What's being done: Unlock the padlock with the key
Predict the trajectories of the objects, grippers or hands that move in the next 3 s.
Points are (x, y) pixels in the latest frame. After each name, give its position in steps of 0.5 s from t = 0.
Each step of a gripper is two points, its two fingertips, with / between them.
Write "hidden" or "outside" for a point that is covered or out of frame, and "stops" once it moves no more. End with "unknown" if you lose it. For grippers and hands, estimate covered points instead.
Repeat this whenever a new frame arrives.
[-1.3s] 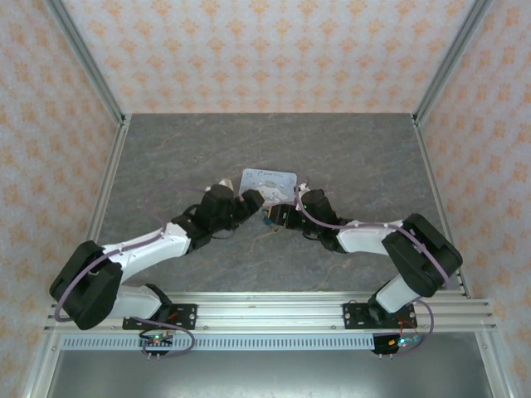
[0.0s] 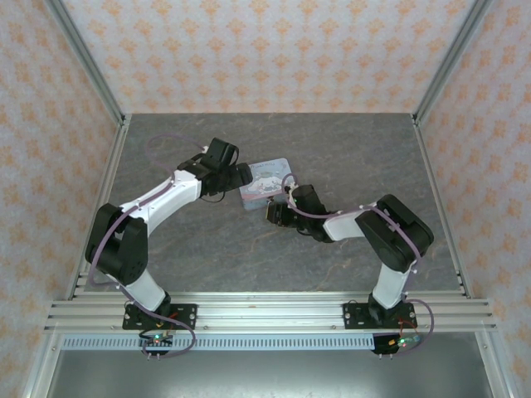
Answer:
small teal padlock: (271, 208) (273, 208) (275, 208) (283, 203) hidden (311, 214) (311, 214)
small silver key: hidden (273, 221) (274, 221) hidden hidden (314, 222) (314, 222)
robot's left gripper: (222, 184)/(245, 176) (222, 185)/(245, 178) (228, 192)/(252, 189) (233, 191)/(256, 189) (238, 189)/(259, 187) (226, 190)/(255, 187) (148, 174)/(181, 164)
robot's right gripper: (268, 213)/(275, 213) (273, 210)/(273, 210) (278, 210)/(278, 210) (282, 205)/(282, 205) (297, 180)/(297, 180) (307, 199)/(320, 213) (370, 169)/(398, 184)

